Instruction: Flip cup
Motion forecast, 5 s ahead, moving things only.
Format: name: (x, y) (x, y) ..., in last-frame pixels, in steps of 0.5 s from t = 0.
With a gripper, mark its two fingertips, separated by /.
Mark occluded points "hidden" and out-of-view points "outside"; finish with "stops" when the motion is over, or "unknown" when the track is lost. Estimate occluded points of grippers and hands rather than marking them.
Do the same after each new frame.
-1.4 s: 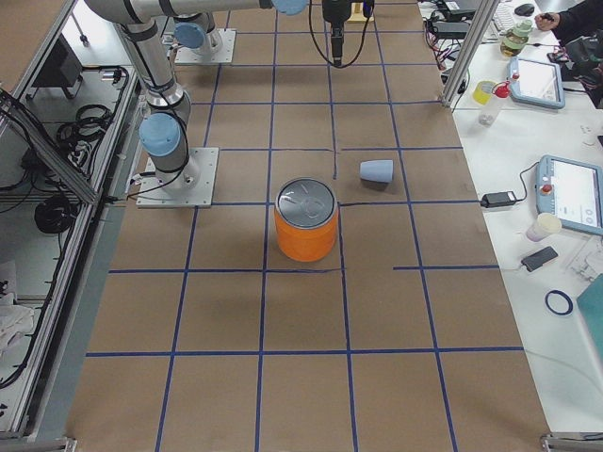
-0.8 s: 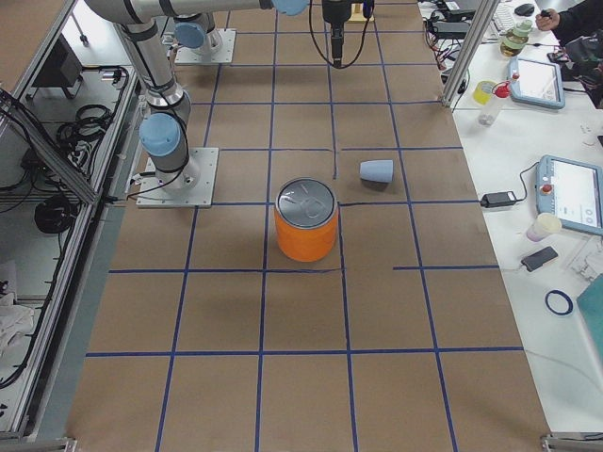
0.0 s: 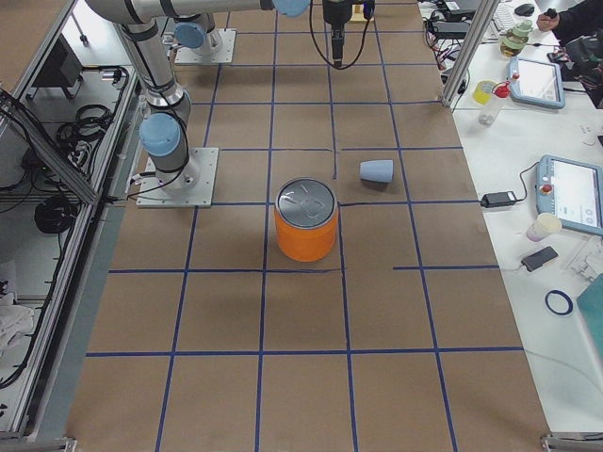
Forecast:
light blue cup: (377, 171) (377, 171) (377, 171) (377, 171) (378, 170) (379, 169) (382, 143) (382, 114) (365, 90) (346, 81) (341, 79)
robot's right gripper: (339, 48)/(338, 67) (357, 58)/(356, 77) (383, 102)/(383, 123) (387, 148)/(388, 168) (382, 164)/(383, 182) (384, 164)/(385, 180) (384, 137)/(394, 152) (377, 108)/(398, 110) (354, 83)/(373, 79) (336, 80)/(354, 76) (333, 84)/(353, 80)

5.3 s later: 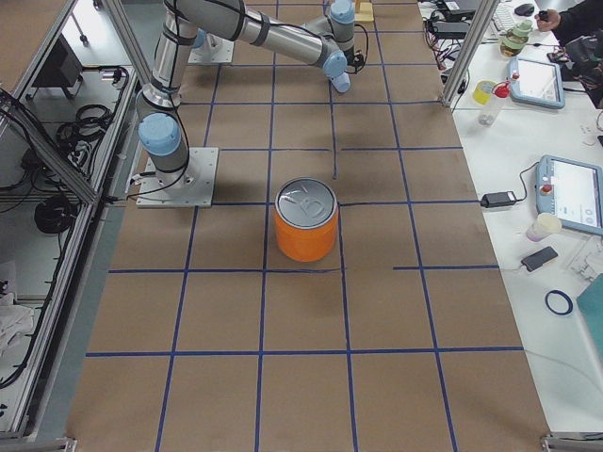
robot's left gripper: outside outside outside (332, 12)/(332, 14) (336, 41)/(338, 39) (335, 58)/(339, 52) (334, 66)/(338, 61) (336, 70)/(342, 64) (338, 72)/(344, 66) (341, 72)/(344, 69) (345, 66)/(346, 66)
robot's right gripper: (334, 79)/(355, 75) (342, 81)/(366, 82) (335, 82)/(359, 94) (329, 68)/(342, 87) (327, 48)/(333, 64) (339, 51)/(341, 71) (339, 53)/(340, 73) (337, 47)/(338, 66) (352, 47)/(352, 67) (351, 47)/(350, 67) (347, 49)/(347, 68)

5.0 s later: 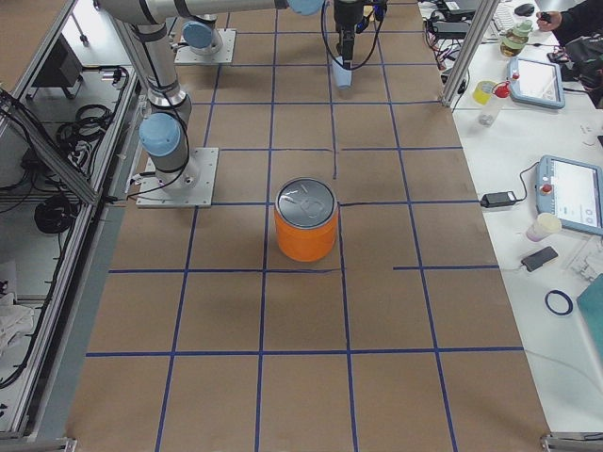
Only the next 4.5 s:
light blue cup: (342, 73) (346, 60) (351, 47) (355, 34) (359, 35) (362, 37) stops
robot's left gripper: (346, 66)/(346, 65) (351, 53)/(352, 53) (350, 41)/(350, 41) (354, 34)/(354, 35) (362, 36)/(361, 36) (361, 38)/(361, 39) (362, 24)/(359, 34) (348, 8)/(345, 21) outside outside

